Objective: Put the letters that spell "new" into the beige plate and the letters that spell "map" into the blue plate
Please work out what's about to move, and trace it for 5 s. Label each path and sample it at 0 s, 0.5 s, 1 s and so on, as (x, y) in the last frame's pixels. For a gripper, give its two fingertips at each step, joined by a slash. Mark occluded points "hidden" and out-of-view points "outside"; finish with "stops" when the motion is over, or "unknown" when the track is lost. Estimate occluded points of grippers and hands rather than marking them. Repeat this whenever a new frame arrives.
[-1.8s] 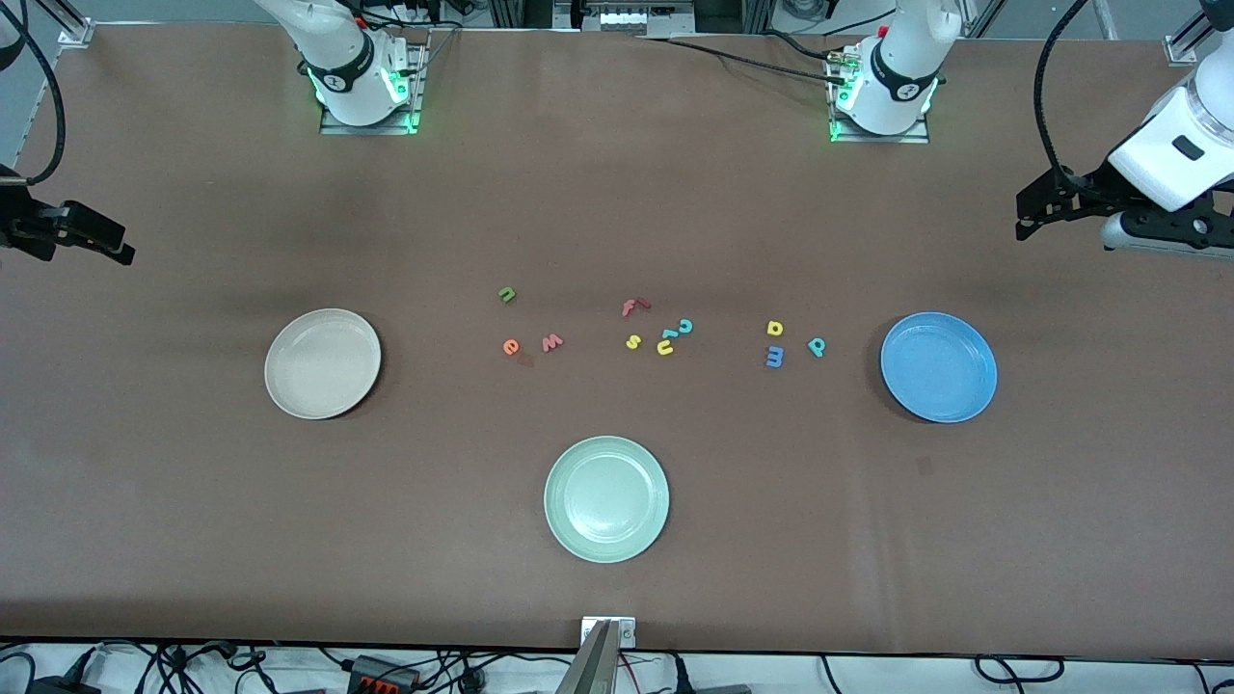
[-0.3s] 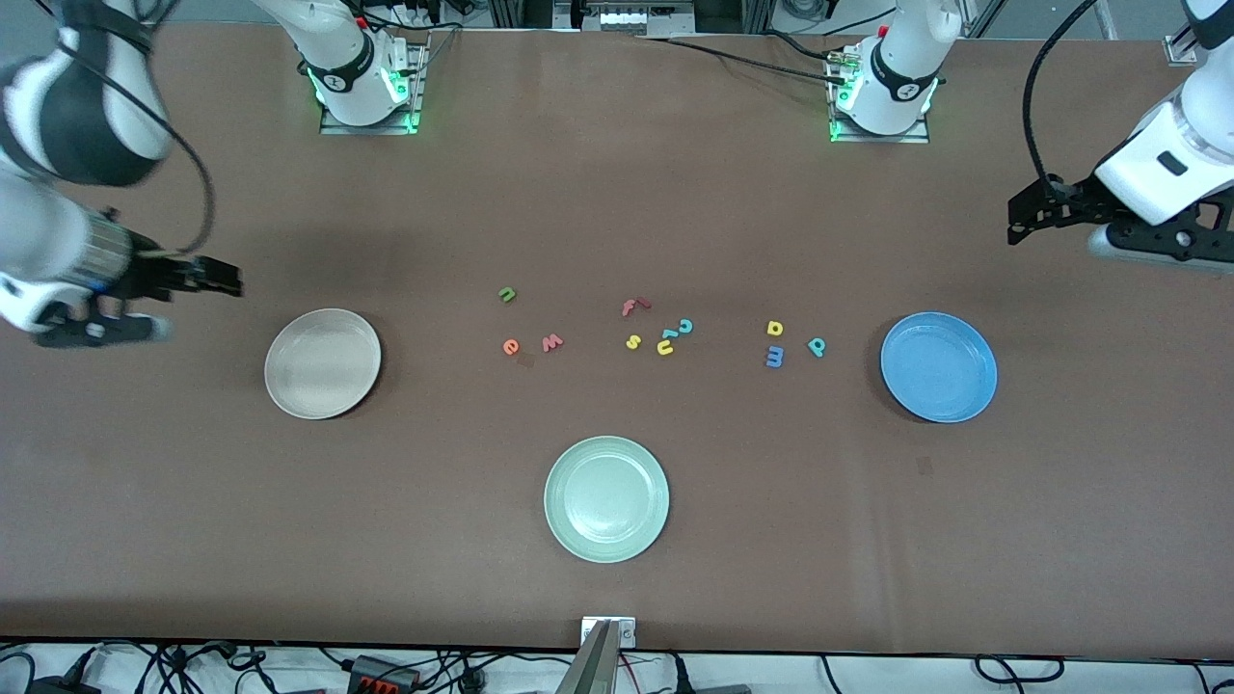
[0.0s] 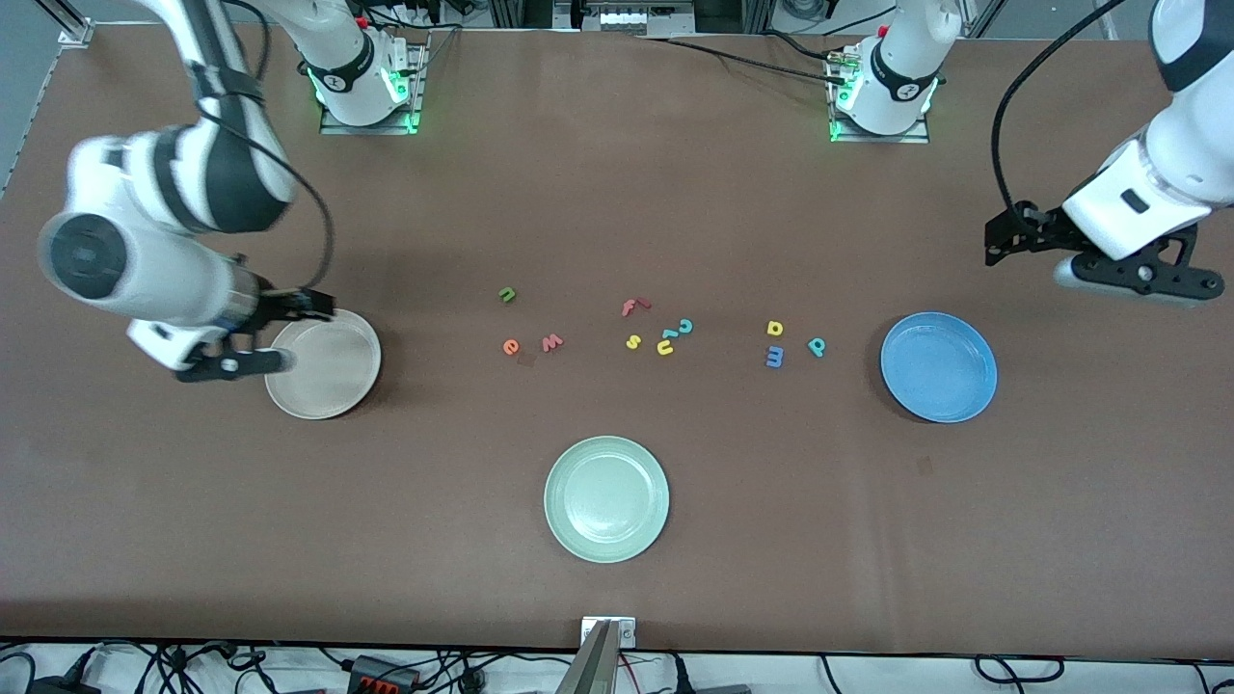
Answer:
orange letter e: (511, 347) (511, 347) hidden hidden hidden hidden hidden hidden hidden hidden (326, 360)
robot's left gripper: (988, 260)/(1064, 272) (906, 318)/(972, 321) (795, 348)/(851, 355) (768, 357)/(818, 365) (752, 347)/(801, 357) (758, 355)/(790, 361) (776, 350)/(790, 353) (897, 363)/(913, 365) (904, 366)/(930, 372) (834, 354)/(887, 362) (798, 354)/(845, 341)
robot's right gripper: (268, 323)/(329, 316) (418, 343)/(473, 335) (475, 345)/(519, 340) (491, 347)/(525, 344) (497, 346)/(520, 345) (488, 356)/(503, 355) (340, 361)/(356, 362) (311, 354)/(329, 355) (313, 358)/(366, 358) (400, 336)/(452, 339) (476, 306)/(526, 300)

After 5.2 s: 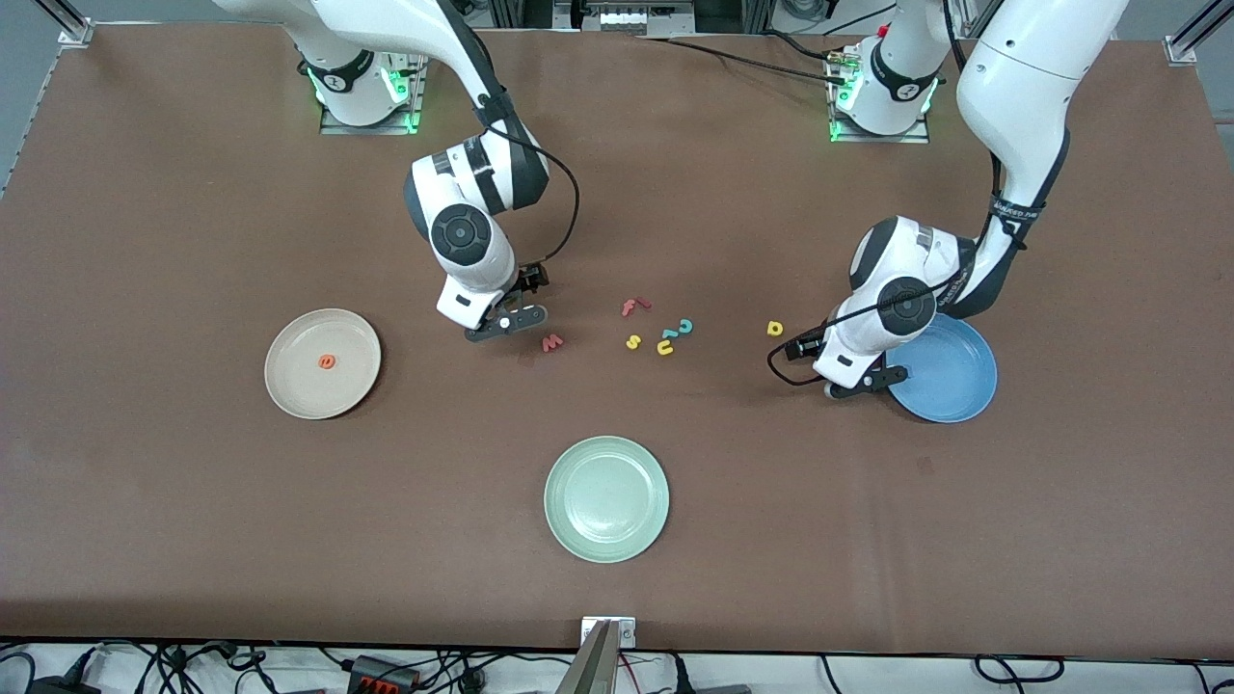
robot's left gripper: (796, 353)/(841, 341) (803, 349)/(823, 344) (808, 349)/(823, 345) (874, 353)/(891, 352) (928, 359)/(945, 361) (875, 354)/(923, 365) (774, 327)/(822, 345) (749, 320)/(795, 335) (759, 325)/(784, 332) (767, 328)/(781, 332) (820, 334)/(835, 337)
robot's right gripper: (483, 302)/(531, 289) (488, 303)/(530, 283) (498, 297)/(531, 280) (500, 297)/(525, 283) (503, 296)/(515, 290) (445, 325)/(459, 321) (321, 342)/(336, 339) (324, 342)/(348, 339) (342, 371)/(397, 360) (463, 367)/(511, 360) (505, 336)/(540, 356)

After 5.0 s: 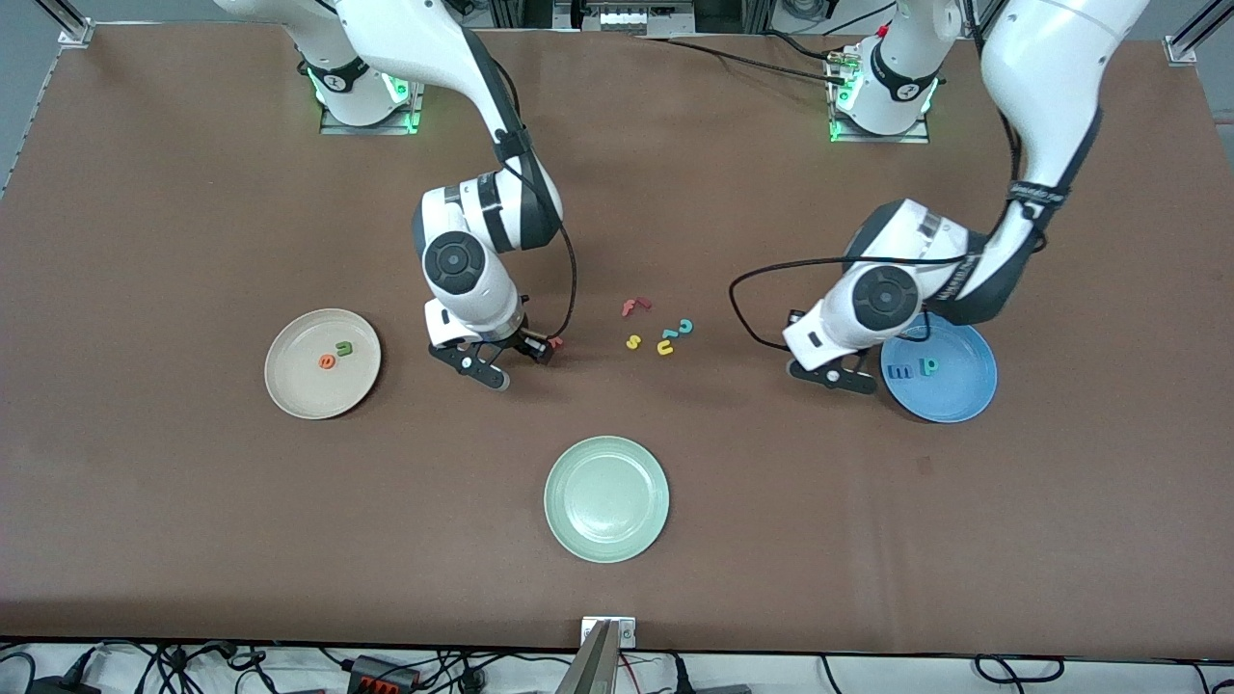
robot's left gripper: (813, 333)/(829, 336) (917, 350)/(933, 353) (923, 331)/(943, 335) (912, 331)/(964, 343) (948, 321)/(1011, 337) (994, 319)/(1069, 332) (1020, 293)/(1095, 296) (1013, 247)/(1091, 253) stops
robot's right gripper: (503, 338)/(538, 357) (522, 323)/(549, 351) (535, 320)/(554, 350) (543, 322)/(559, 349) (542, 328)/(556, 353) (550, 339)/(556, 351) (521, 354)/(530, 364) (404, 356)/(418, 362) (326, 346)/(341, 348) (286, 350)/(300, 351) (267, 362)/(316, 363)

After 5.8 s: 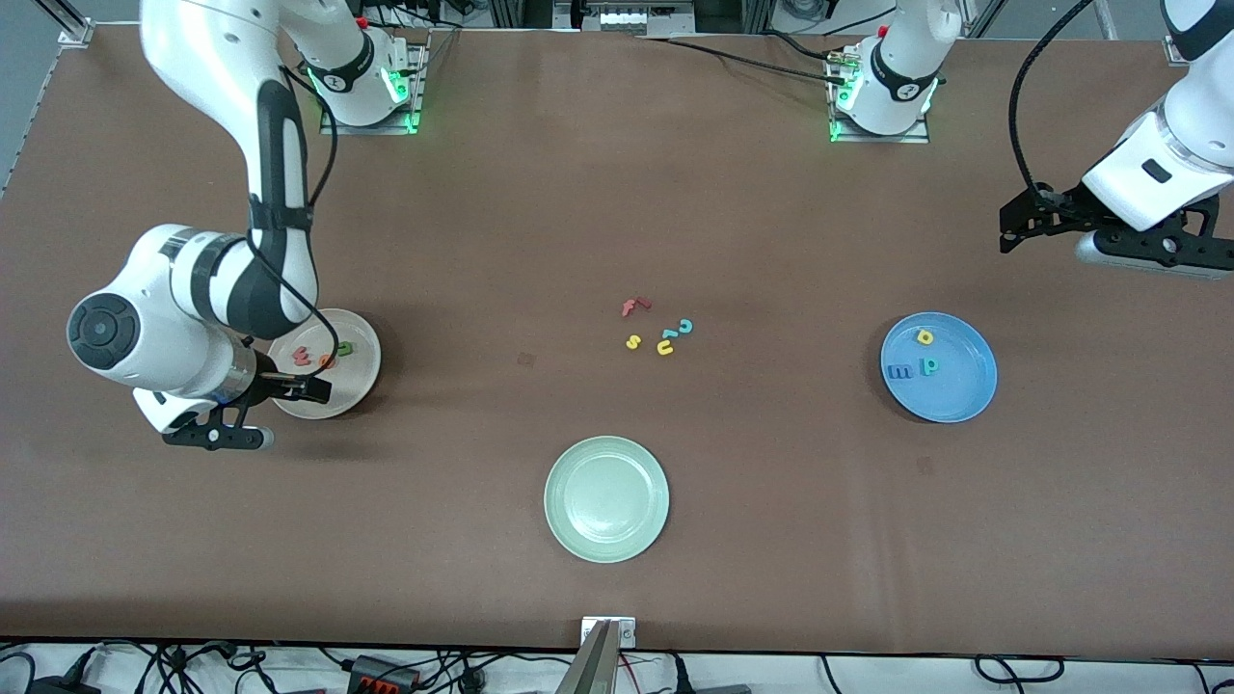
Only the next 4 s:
robot's right gripper: (266, 391)/(322, 395) (186, 363)/(251, 364) (32, 310)/(101, 319) (35, 271)/(110, 277) (50, 253)/(123, 258) (56, 250)/(130, 255) stops

